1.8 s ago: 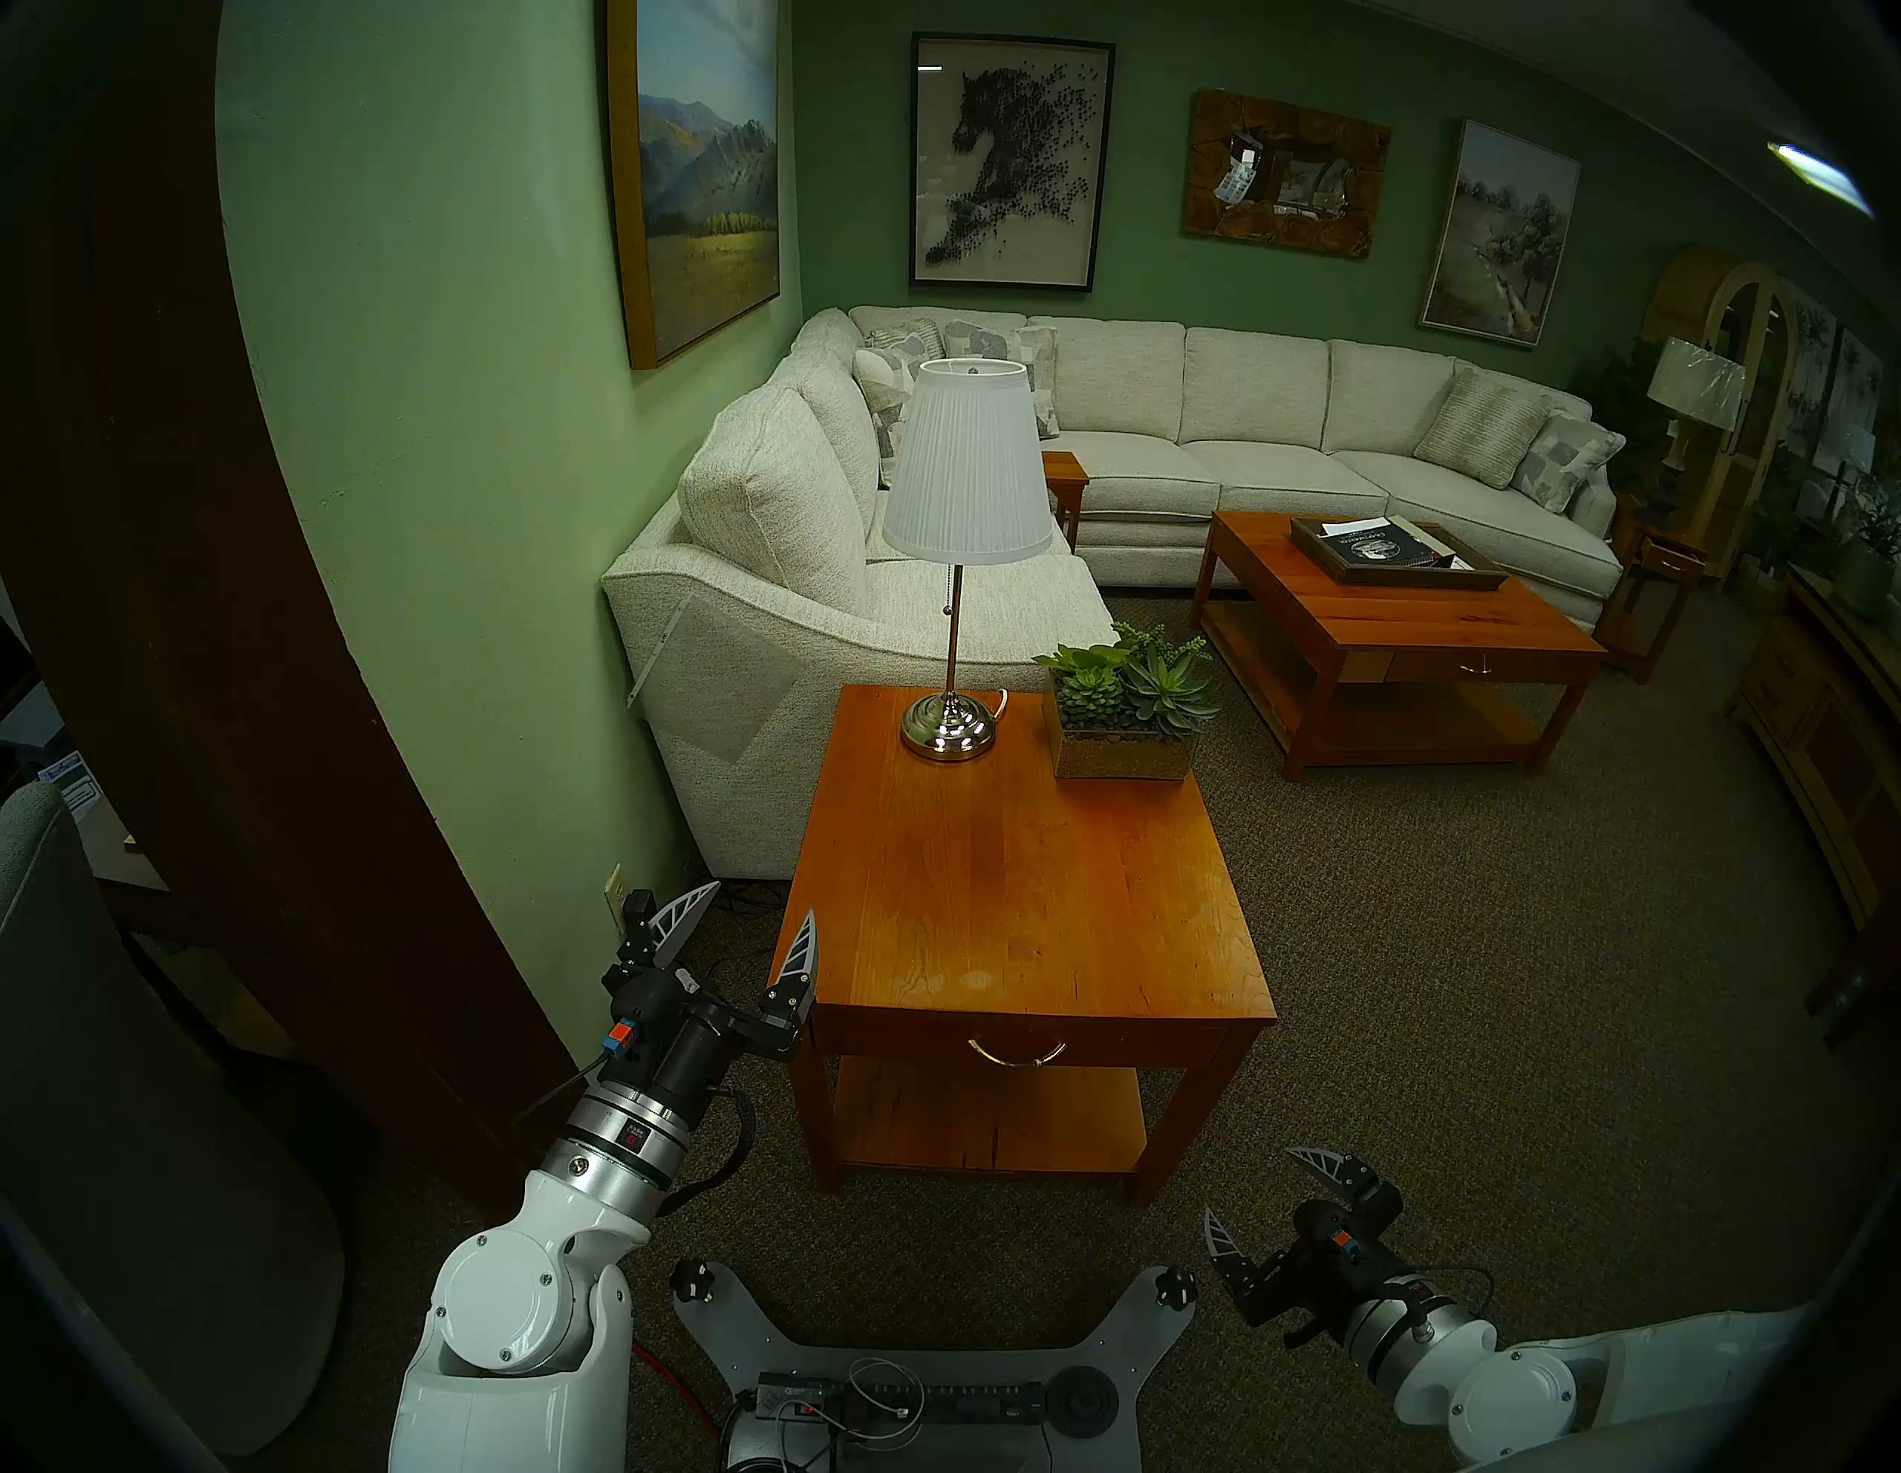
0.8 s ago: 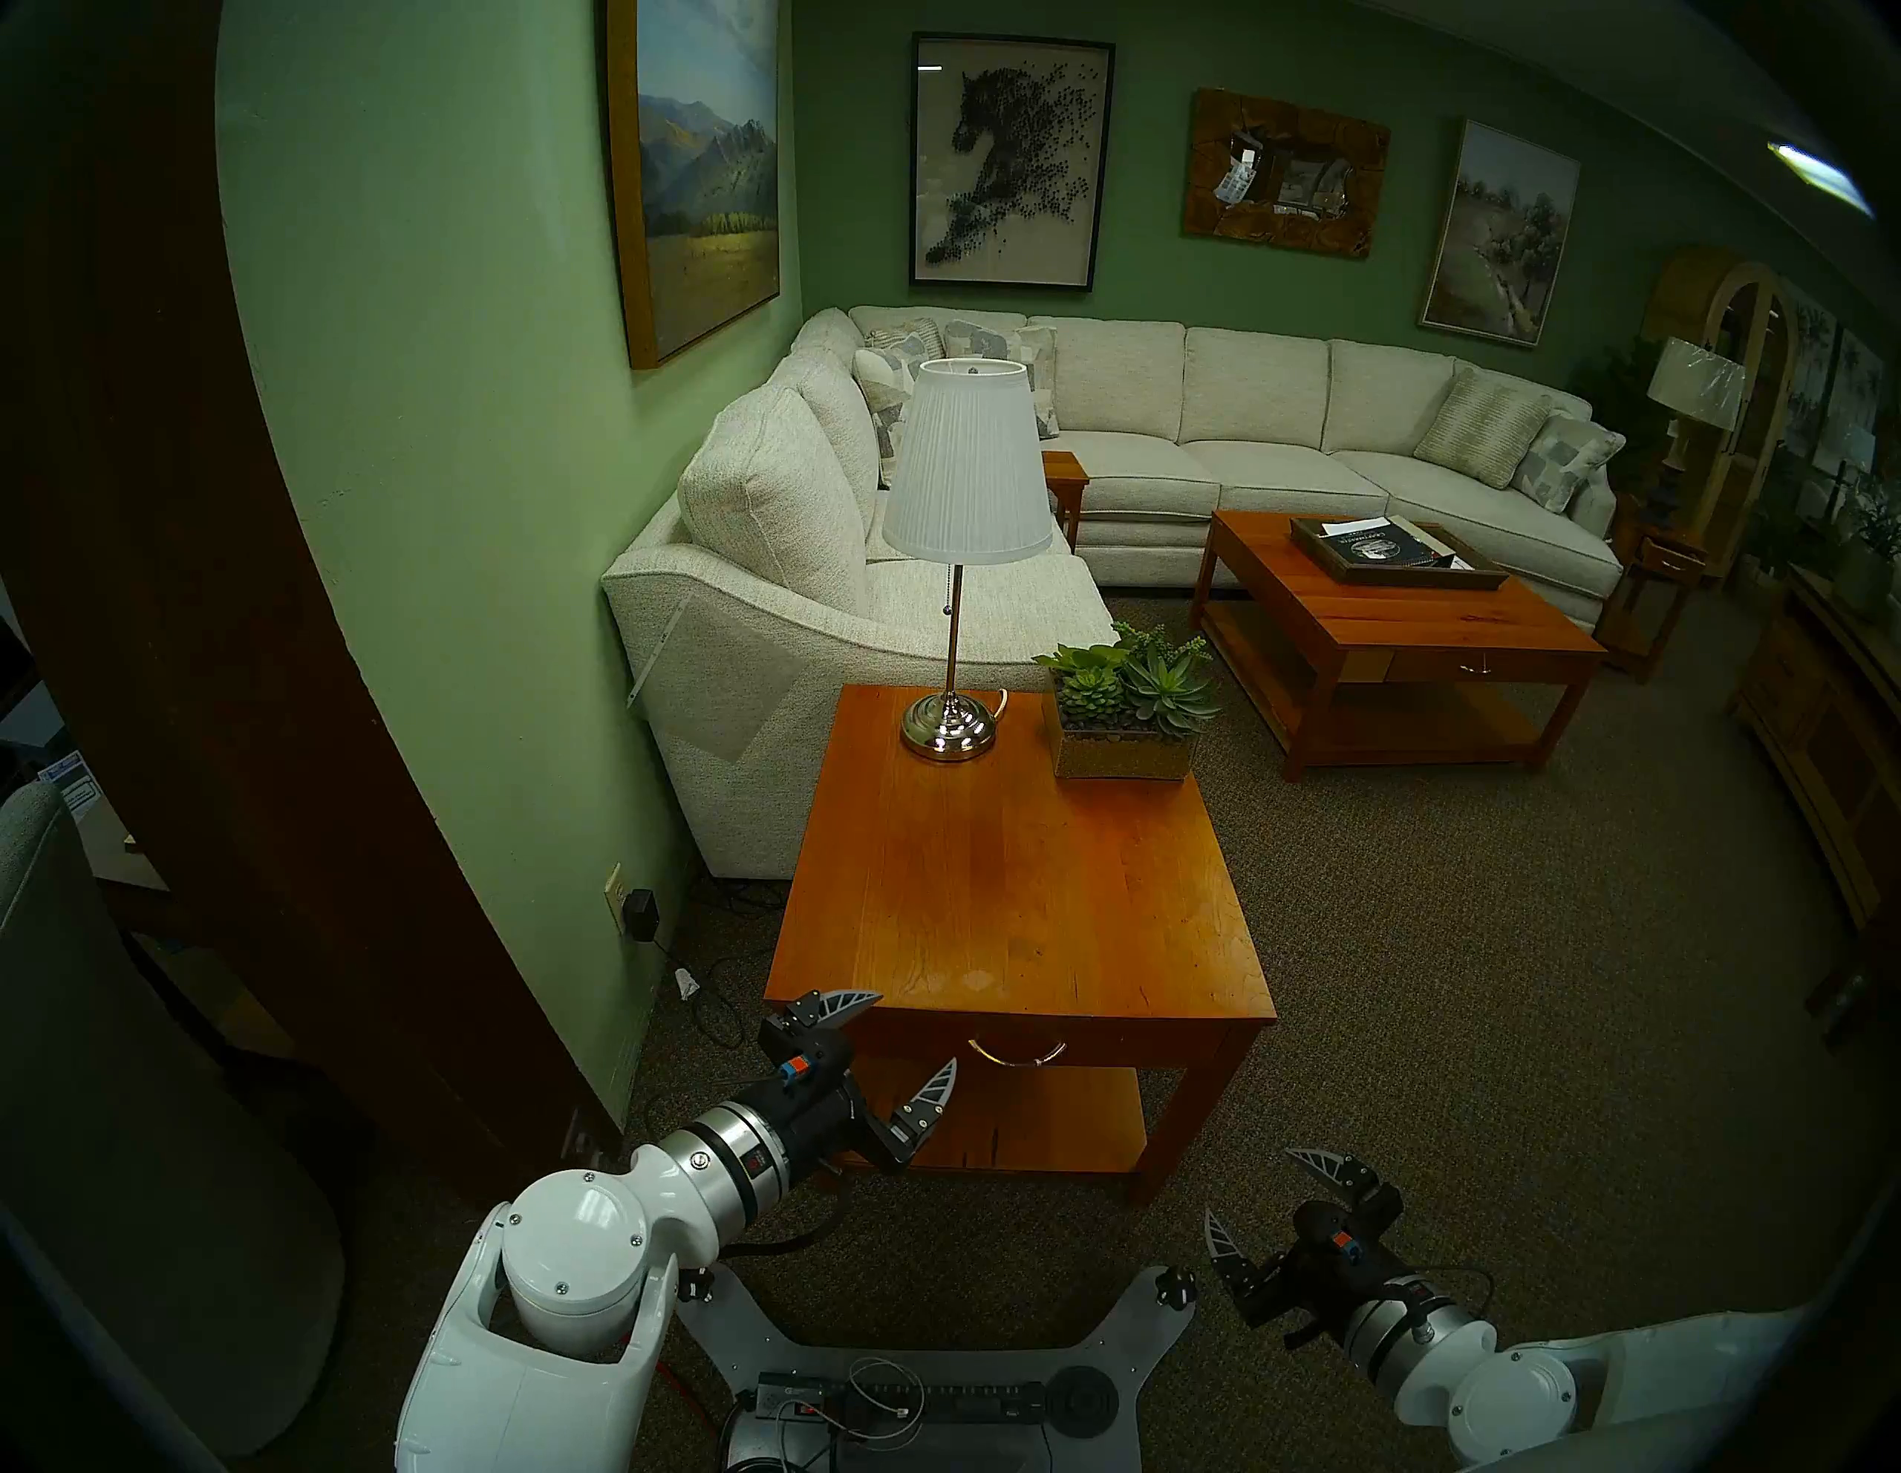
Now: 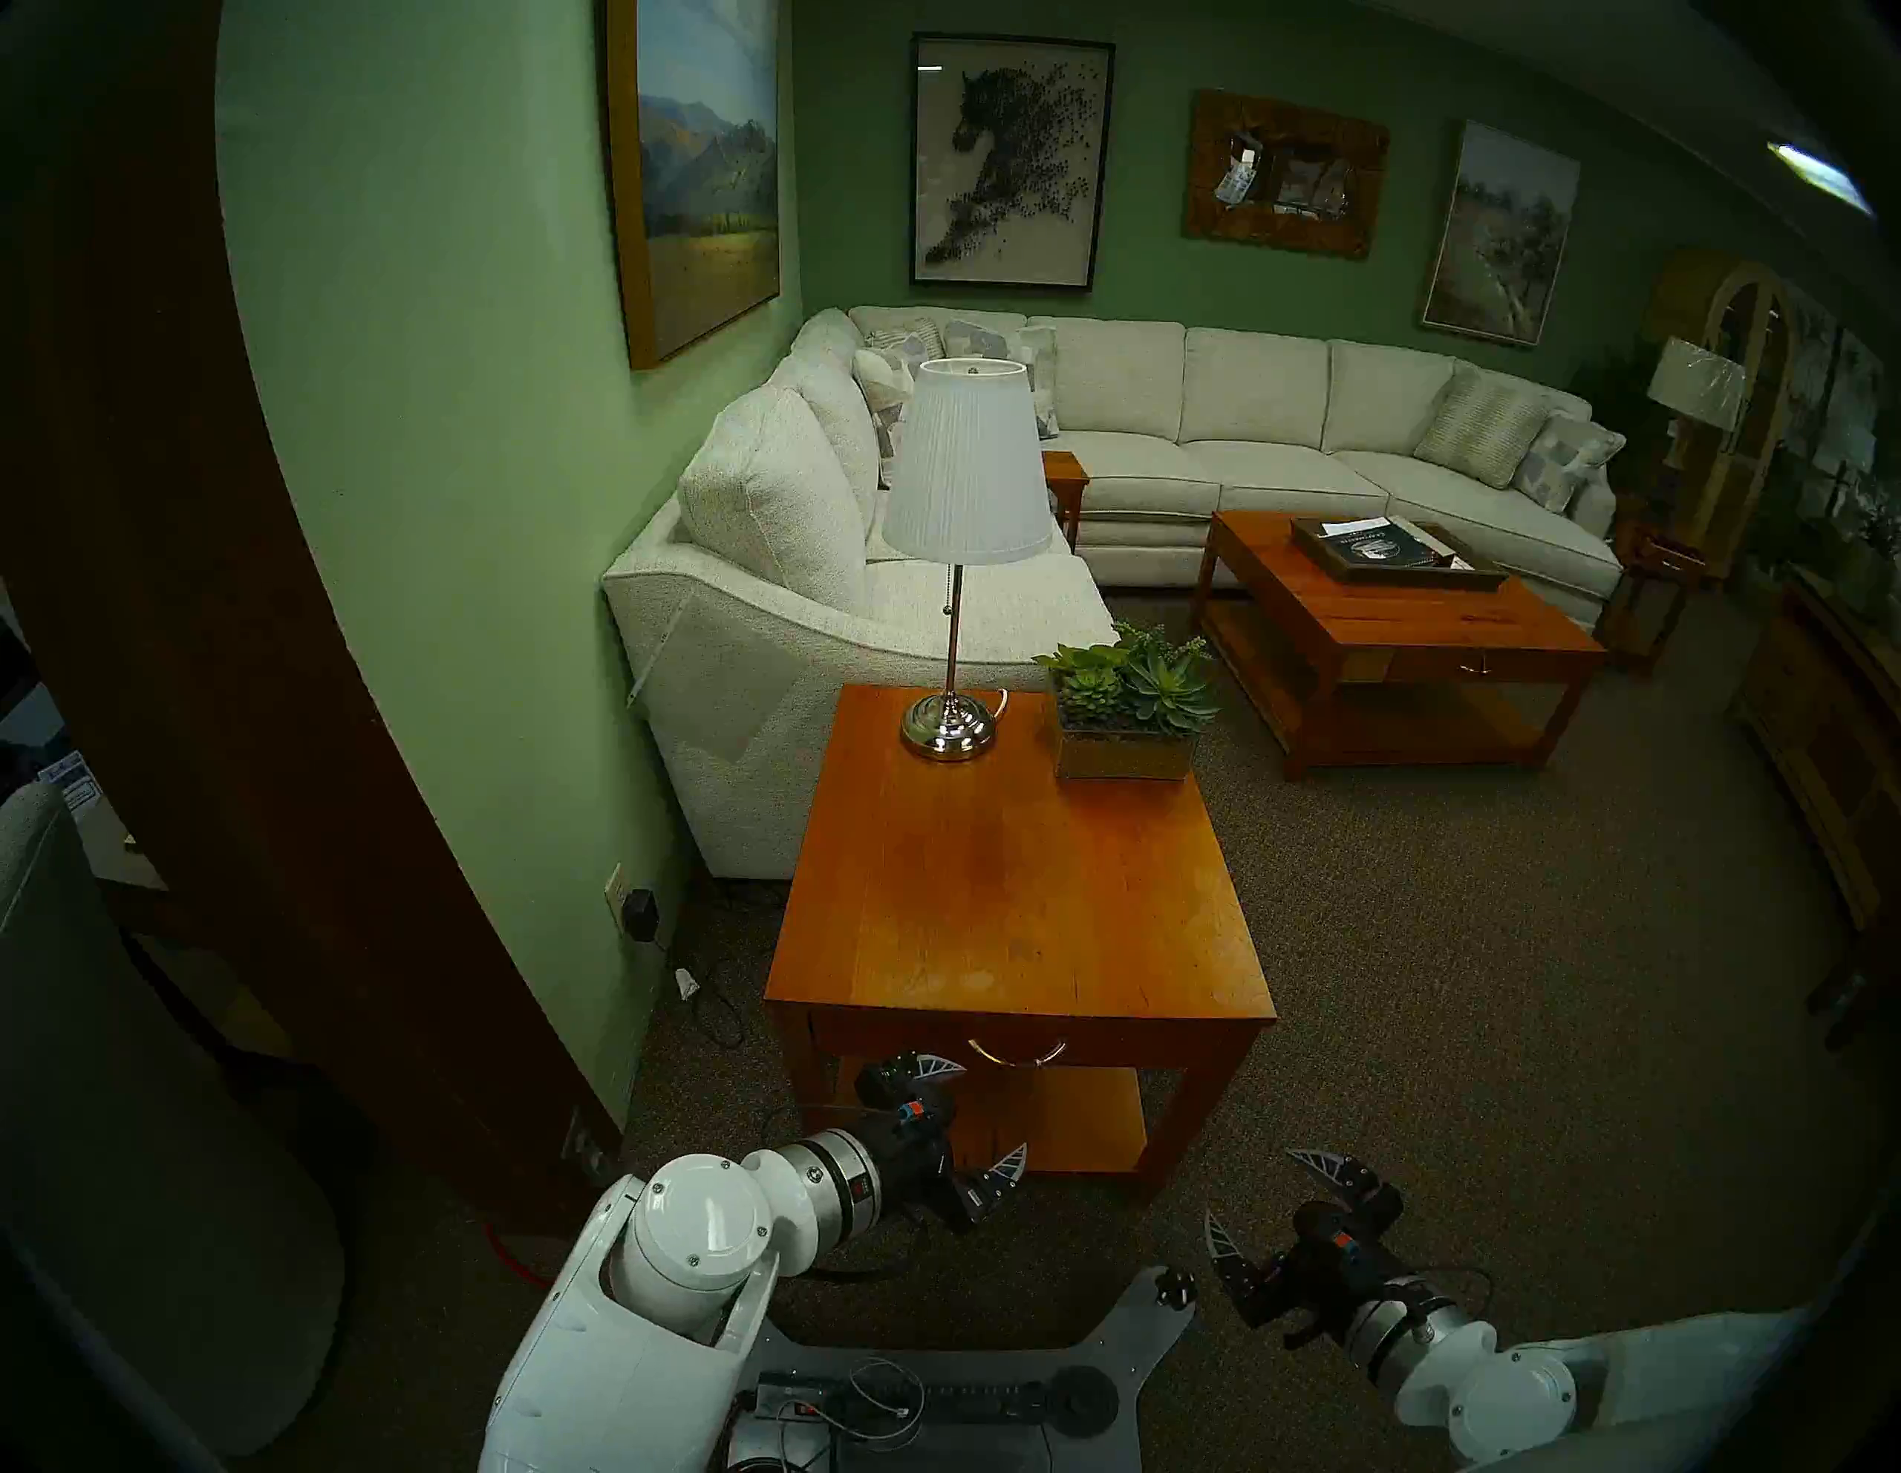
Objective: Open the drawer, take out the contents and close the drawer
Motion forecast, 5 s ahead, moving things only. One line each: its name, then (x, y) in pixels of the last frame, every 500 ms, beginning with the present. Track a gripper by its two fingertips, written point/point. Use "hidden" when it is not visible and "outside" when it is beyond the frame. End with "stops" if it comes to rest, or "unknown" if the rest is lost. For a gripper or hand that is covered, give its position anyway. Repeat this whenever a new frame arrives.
wooden drawer with metal handle: (1019, 1039) (1019, 1039) (1019, 1039) (1019, 1039) (1019, 1039) (1019, 1039) (1019, 1039) (1019, 1039) (1019, 1042) (1020, 1060) (1023, 1086)
robot's left gripper: (946, 1088)/(1001, 1165) (979, 1083)/(1023, 1165) (994, 1092)/(1033, 1171) (997, 1078)/(1033, 1154) (1005, 1069)/(1039, 1144) (999, 1071)/(1034, 1142) (1002, 1052)/(1038, 1120) (1007, 1063)/(1037, 1134) (1008, 1074)/(1033, 1148) (1009, 1114)/(1030, 1193) (1007, 1163)/(1025, 1247)

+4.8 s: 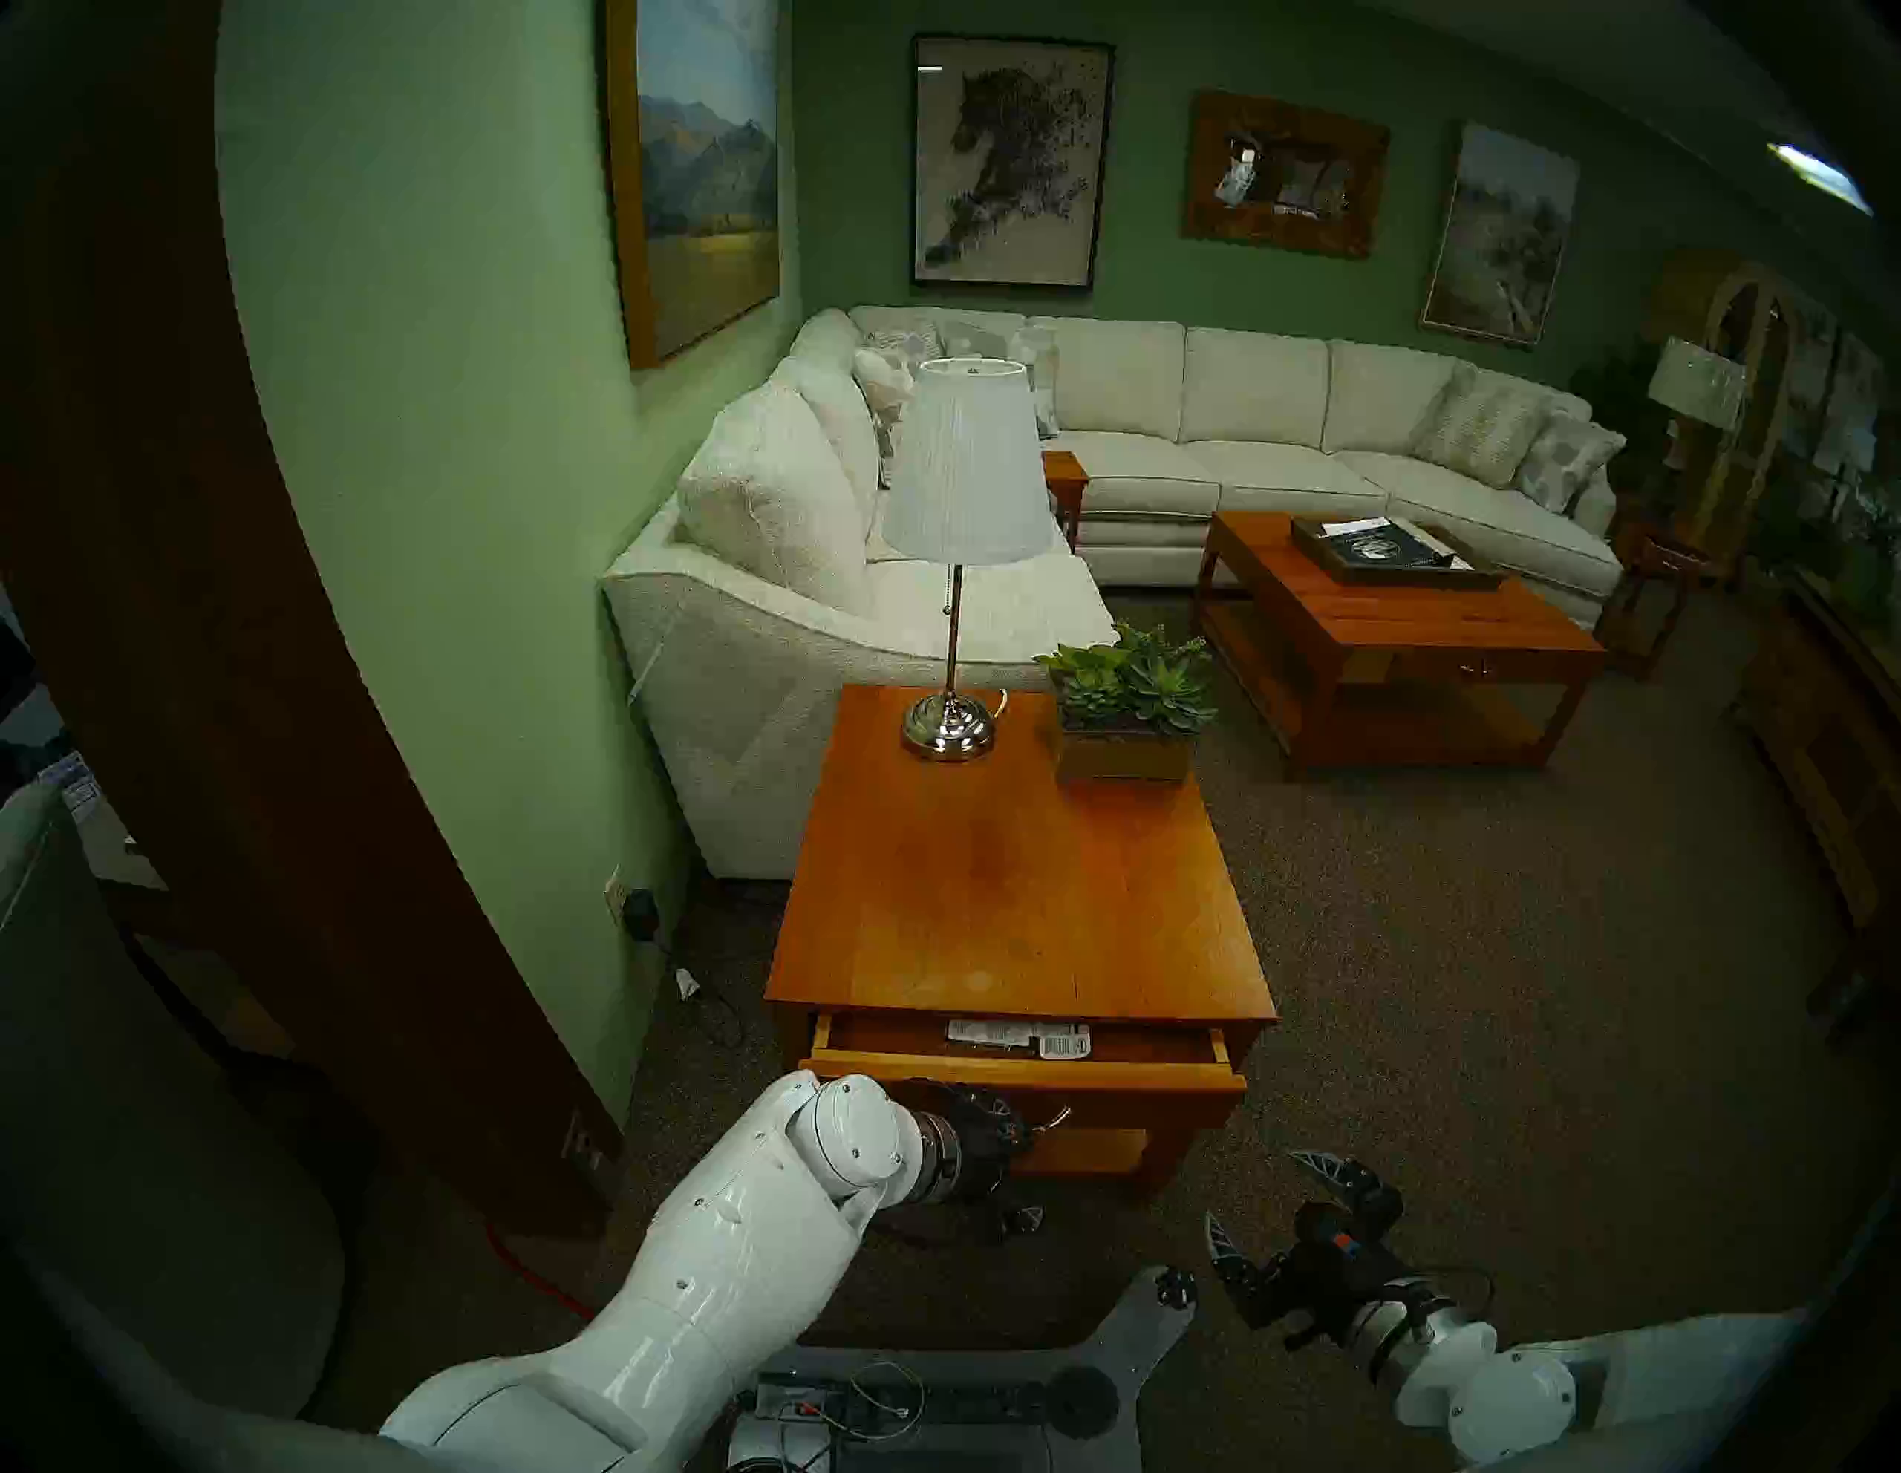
wooden drawer with metal handle: (1022, 1072) (1025, 1108) stops
white plastic blister pack: (1019, 1028) (1019, 1087) stops
robot's left gripper: (1009, 1134)/(1029, 1215) (1000, 1213)/(1015, 1303) (992, 1190)/(1013, 1283) (1001, 1073)/(1033, 1166) (942, 995)/(988, 1072) (885, 981)/(933, 1051) (868, 966)/(920, 1030) stops
robot's right gripper: (1315, 1190)/(1239, 1249) (1315, 1190)/(1239, 1249) (1315, 1190)/(1239, 1249) (1316, 1191)/(1240, 1250) (1315, 1190)/(1239, 1250) (1315, 1190)/(1239, 1249) (1315, 1190)/(1239, 1249) (1315, 1190)/(1239, 1249) (1315, 1190)/(1239, 1249) (1302, 1166)/(1224, 1223) (1260, 1135)/(1184, 1188)

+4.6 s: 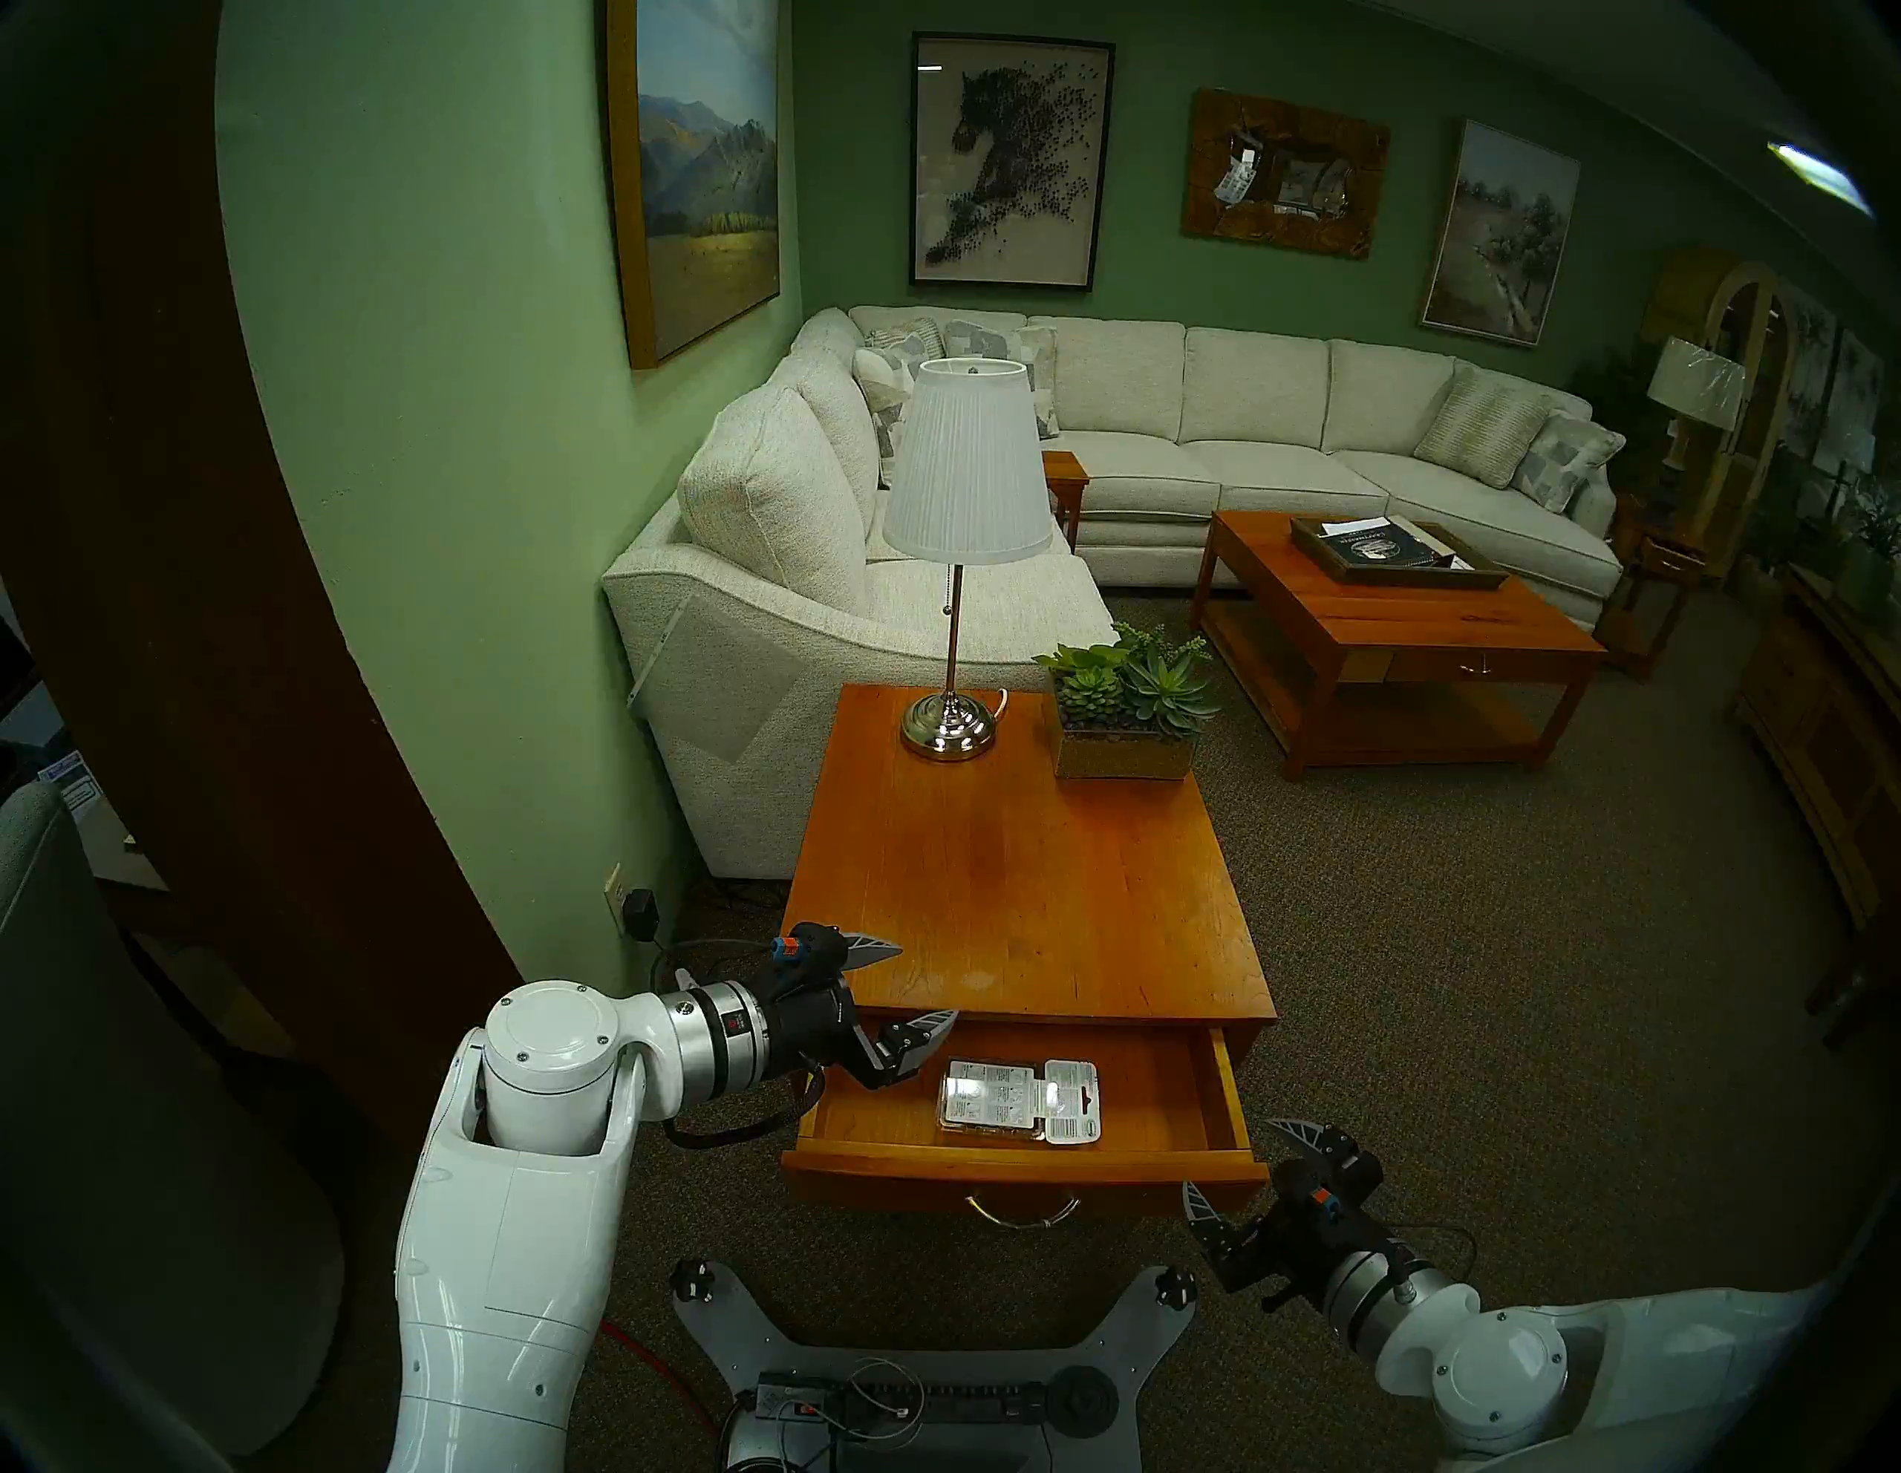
robot's right gripper: (1293, 1155)/(1216, 1211) (1250, 1134)/(1174, 1186) (1204, 1105)/(1135, 1151) (1197, 1115)/(1129, 1148) (1172, 1111)/(1105, 1133) (1164, 1098)/(1099, 1118) (1170, 1099)/(1107, 1116) (1168, 1096)/(1108, 1109) (1142, 1094)/(1083, 1107) (1125, 1093)/(1067, 1105) (1086, 1081)/(1084, 1082)

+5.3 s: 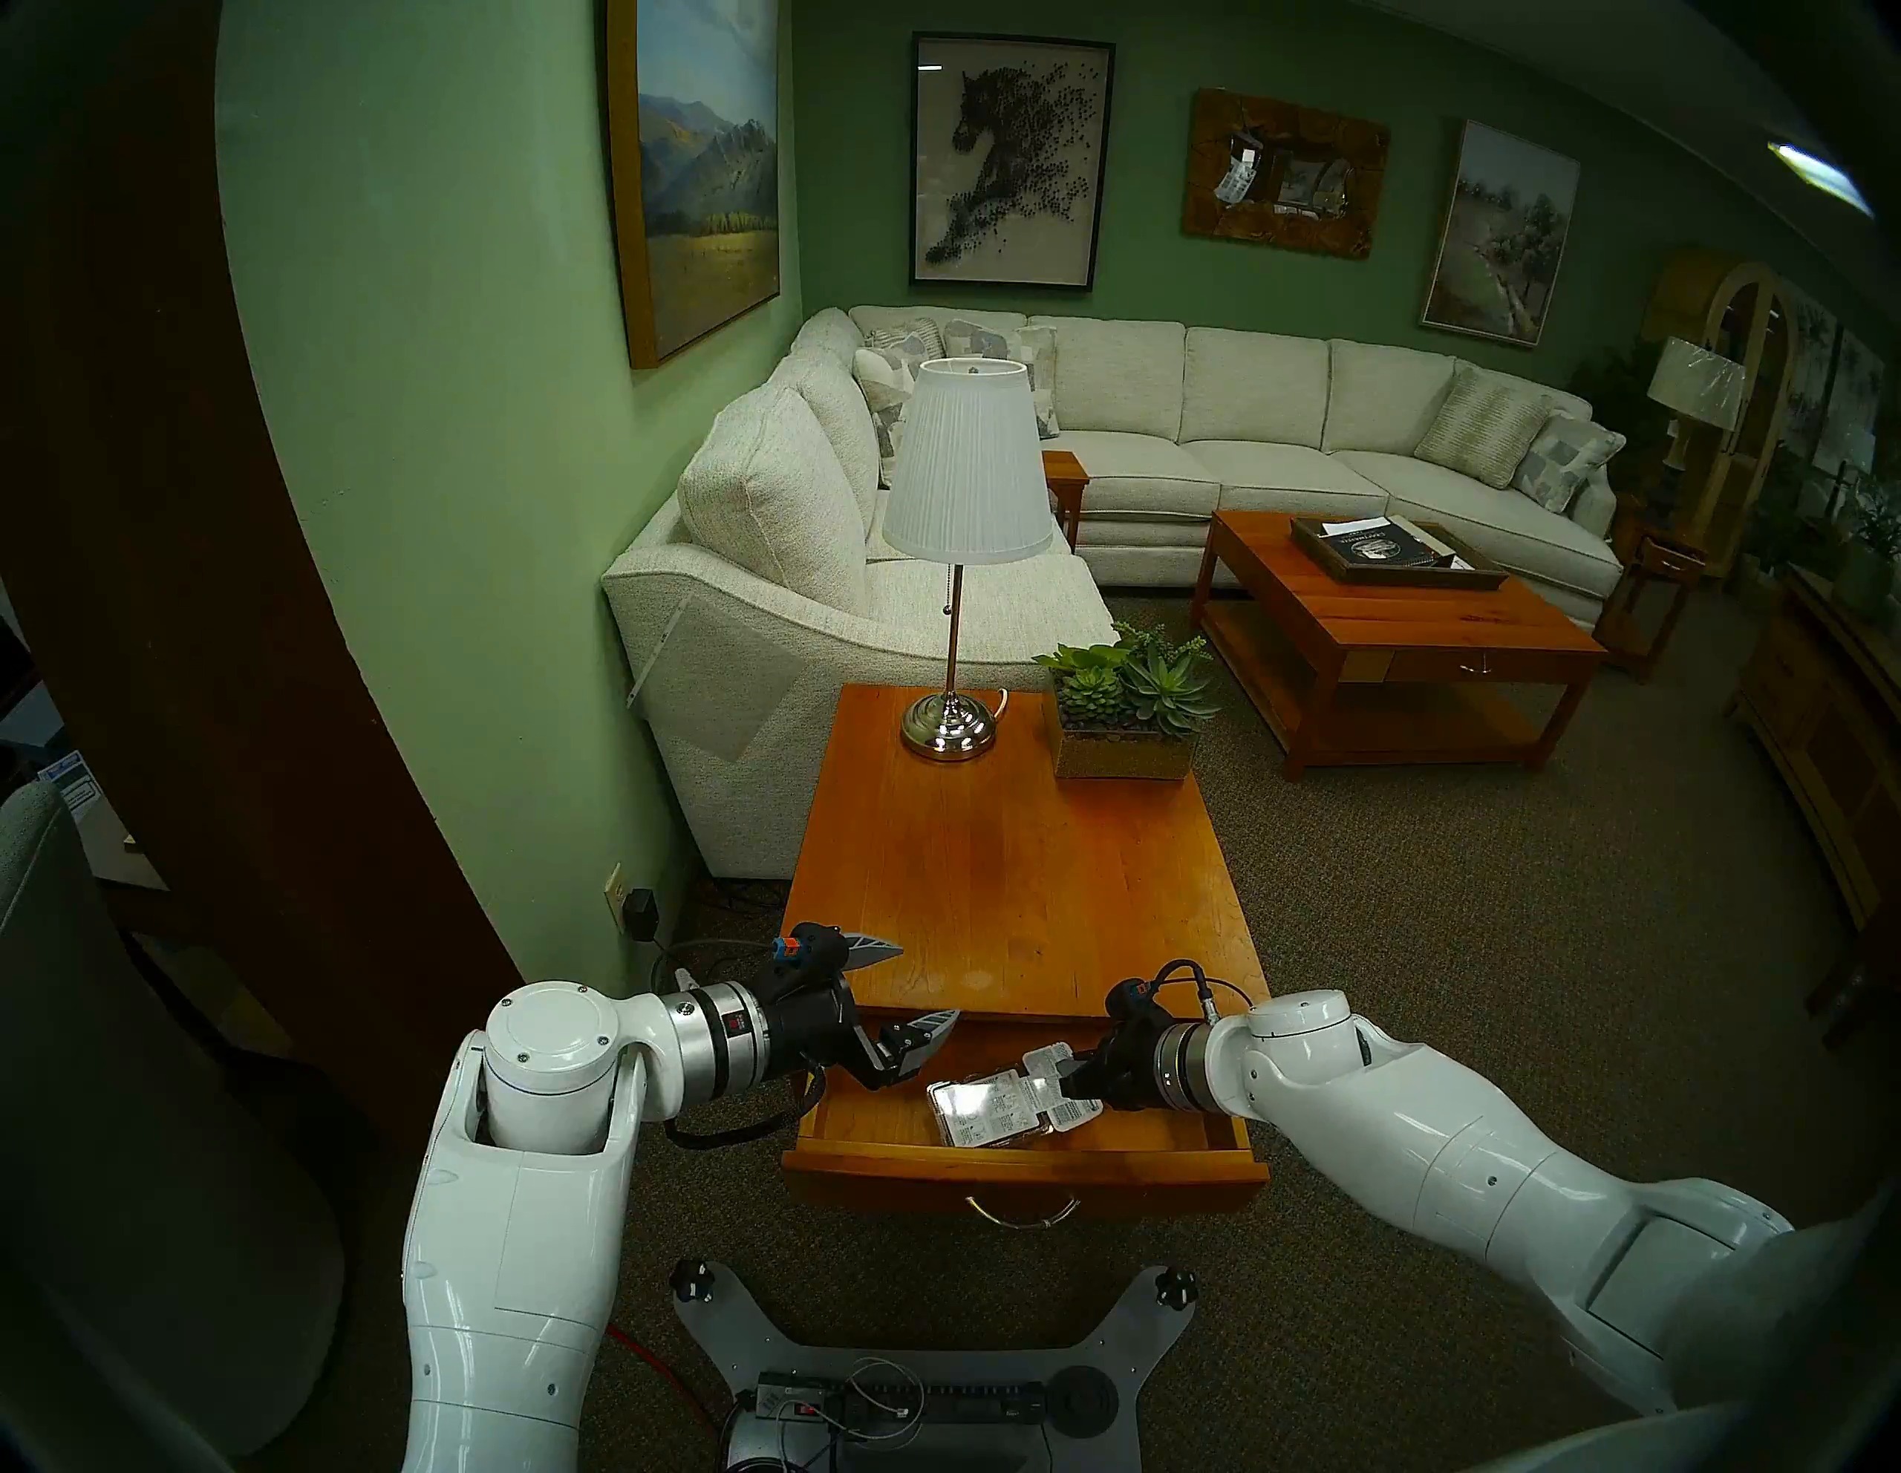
white plastic blister pack: (1013, 1099) (1007, 1102) (1008, 1101) (1009, 1100) (1008, 1100) (989, 1093) (984, 1092) (977, 1060) (974, 983) (1037, 901) (1102, 919)
robot's right gripper: (1085, 1074)/(1083, 1075) (1109, 1083)/(1108, 1084) (1168, 1093)/(1108, 1108) (1156, 1095)/(1099, 1109) (1130, 1095)/(1074, 1109) (1088, 1081)/(1087, 1082) (1084, 1092)/(1083, 1093) (1066, 1060)/(1065, 1061) (1063, 969)/(1062, 971) (1126, 873)/(1124, 874) (1187, 901)/(1186, 901)

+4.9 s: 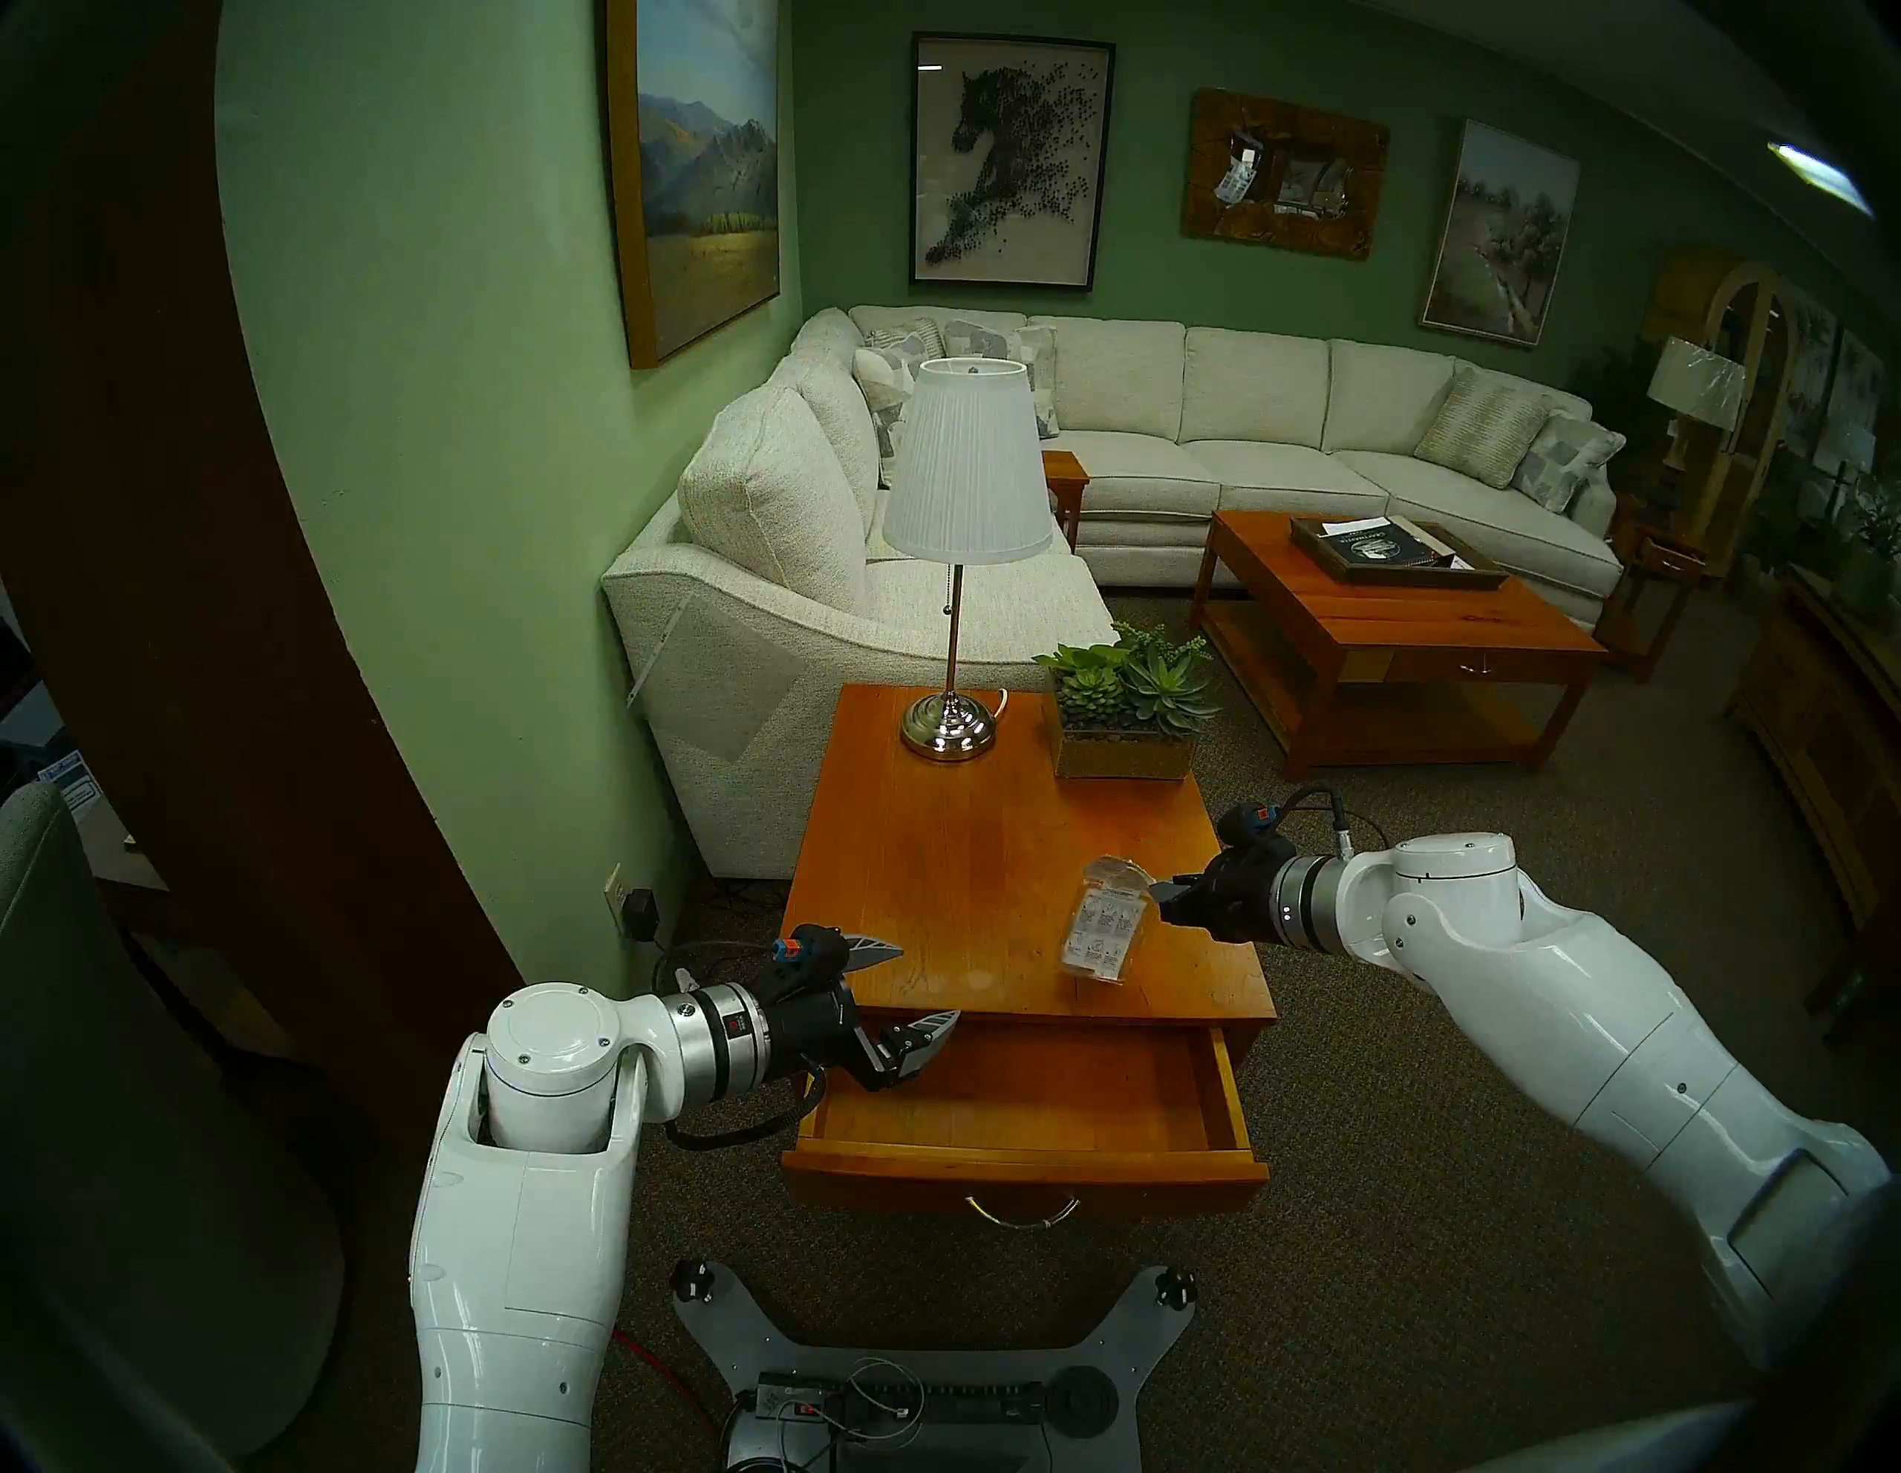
white plastic blister pack: (1108, 918) (1077, 923) (1051, 929) stops
robot's right gripper: (1183, 896)/(1182, 897) (1162, 944)/(1160, 944) (1150, 942)/(1148, 942) (1194, 936)/(1134, 952) (1189, 1029)/(1132, 1062) (1159, 1195)/(1107, 1251) (1167, 1280)/(1119, 1355) (1195, 1265)/(1193, 1267) (1219, 1231)/(1218, 1233) (1214, 1249)/(1212, 1250) (1206, 1311)/(1205, 1312)

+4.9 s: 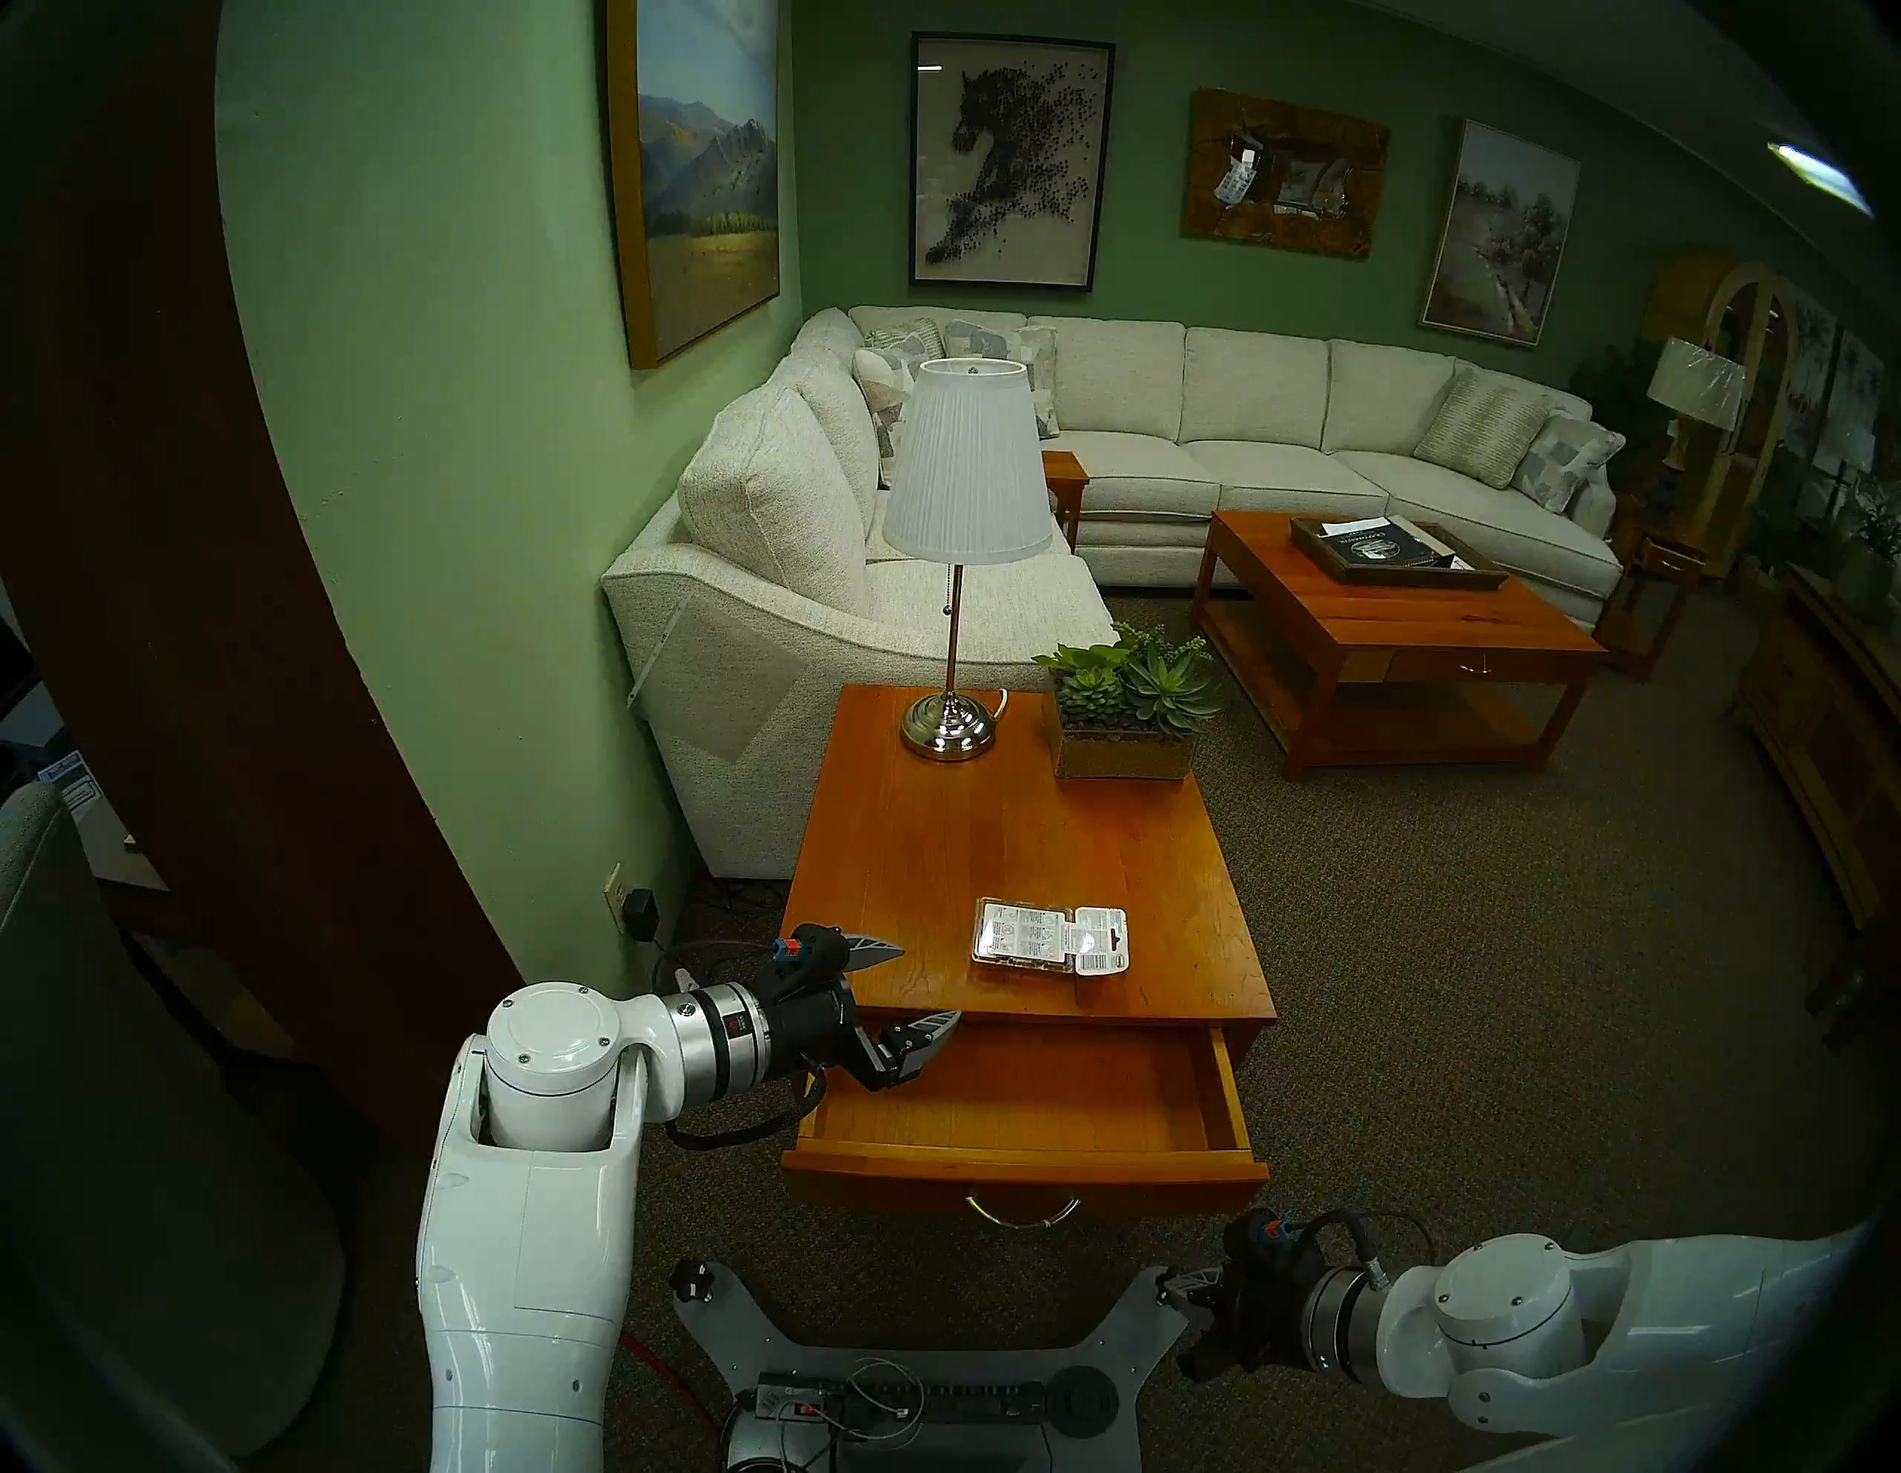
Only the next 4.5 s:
wooden drawer with metal handle: (1025, 1117) (1025, 1117) (1025, 1113) (1025, 1106) (1024, 1095) (1022, 1079) (1021, 1065) (1019, 1052) stops
robot's right gripper: (1206, 1304)/(1204, 1305) (1186, 1298)/(1184, 1299) (1146, 1237)/(1145, 1238) (1122, 1212)/(1121, 1213) (1116, 1172)/(1114, 1173) (1117, 1139)/(1116, 1140) (1105, 1122)/(1103, 1123) (1095, 1072)/(1094, 1074) (1104, 1058)/(1103, 1058) (1111, 1067)/(1109, 1068)

